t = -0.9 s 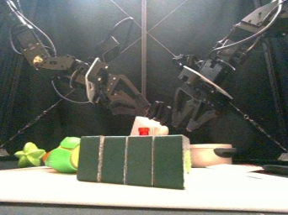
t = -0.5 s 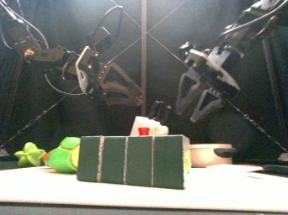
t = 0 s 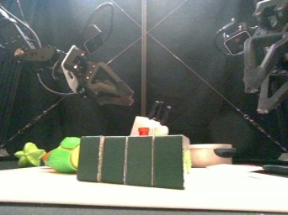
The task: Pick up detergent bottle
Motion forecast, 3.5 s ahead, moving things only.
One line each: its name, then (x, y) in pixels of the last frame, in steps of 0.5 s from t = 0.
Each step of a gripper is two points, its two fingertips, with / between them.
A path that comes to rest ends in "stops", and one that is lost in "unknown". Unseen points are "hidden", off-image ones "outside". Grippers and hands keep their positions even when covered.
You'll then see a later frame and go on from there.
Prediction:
left gripper: (134, 93)/(133, 102) (133, 93)/(132, 103) (133, 93)/(132, 103) (131, 94)/(130, 104) (129, 95)/(129, 104) (129, 96)/(129, 105) stops

